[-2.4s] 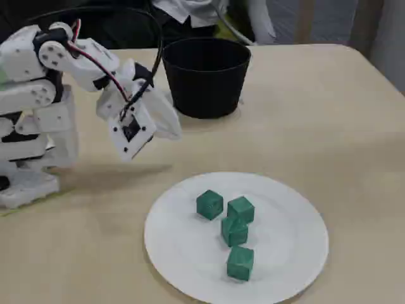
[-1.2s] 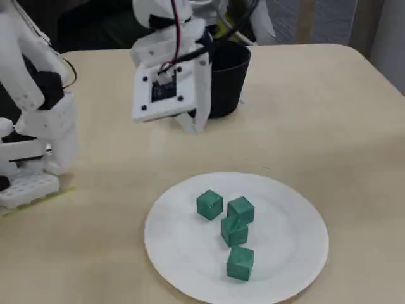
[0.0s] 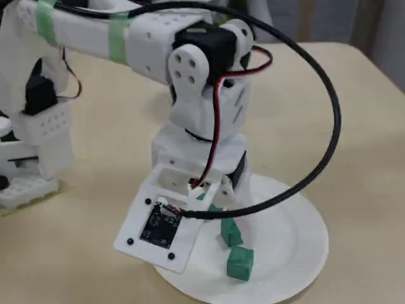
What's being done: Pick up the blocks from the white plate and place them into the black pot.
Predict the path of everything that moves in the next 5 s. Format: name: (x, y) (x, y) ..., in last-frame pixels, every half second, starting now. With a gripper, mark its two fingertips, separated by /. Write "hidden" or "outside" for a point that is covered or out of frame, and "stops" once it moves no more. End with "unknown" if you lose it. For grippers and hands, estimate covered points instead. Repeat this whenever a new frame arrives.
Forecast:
green block: (240, 263) (240, 263) (240, 263) (240, 263) (252, 234) (286, 114) hidden hidden hidden hidden hidden
gripper: (181, 225)/(238, 247) (197, 242)/(259, 267) (208, 248)/(268, 271) (213, 257)/(263, 279) (226, 261)/(241, 268) (276, 84)/(292, 77) (199, 41)/(207, 34) (207, 52)/(215, 44) (210, 64)/(210, 64) (221, 144)/(221, 144) (186, 202)/(186, 202)

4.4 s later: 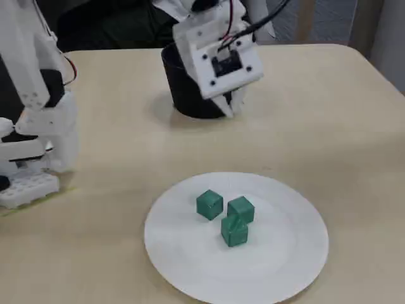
green block: (234, 231) (234, 231) (234, 231) (234, 231) hidden hidden hidden (259, 61) (206, 27) (207, 46) hidden
gripper: (232, 116)/(232, 116) (185, 199)/(185, 199) (203, 211)/(204, 211) (205, 214)/(250, 209) (202, 220)/(251, 219) (206, 236)/(231, 237) (236, 212)/(253, 212) (258, 25)/(269, 16) (199, 39)/(207, 33) (211, 57)/(218, 50) (214, 52)/(217, 50)

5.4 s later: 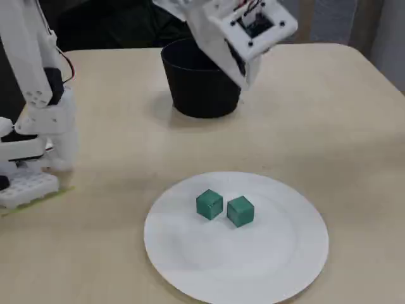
green block: (209, 205) (209, 205) (209, 205) (209, 205) (209, 205) (209, 205) (213, 206) (240, 201) (271, 150) (295, 72) (216, 21)
green block: (240, 212) (240, 212) (240, 212) (240, 212) (240, 212) (240, 212) (238, 205) (241, 198) (244, 196) stops
gripper: (250, 82)/(250, 82) (242, 157)/(242, 157) (255, 172)/(255, 172) (220, 176)/(252, 199) (199, 172)/(233, 202) (193, 180)/(226, 212) (196, 191)/(218, 212) (223, 195)/(234, 204) (247, 186)/(260, 193) (285, 78)/(300, 73) (202, 15)/(210, 7)

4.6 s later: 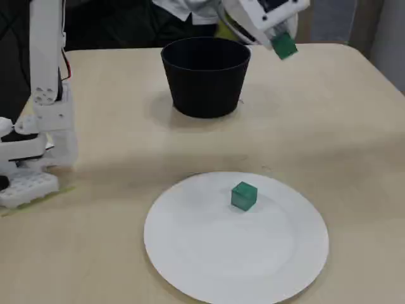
green block: (284, 46) (199, 15) (213, 51) hidden hidden hidden hidden hidden hidden hidden hidden
gripper: (275, 51)/(289, 44) (193, 19)/(202, 12) (204, 54)/(213, 47) (206, 64)/(212, 61) (238, 98)/(238, 98) (224, 138)/(224, 138) (234, 155)/(234, 155) (226, 166)/(226, 166) (226, 176)/(258, 201) (227, 182)/(266, 204) (224, 190)/(253, 208)

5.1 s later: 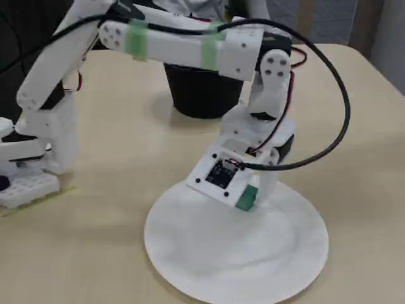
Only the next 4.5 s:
green block: (245, 197) (285, 167) hidden (216, 41) hidden hidden hidden hidden hidden hidden
gripper: (226, 193)/(244, 204) (272, 170)/(287, 173) outside (201, 44)/(209, 36) (212, 53)/(236, 31) (231, 65)/(231, 65) (201, 119)/(201, 119) (184, 139)/(184, 139) stops

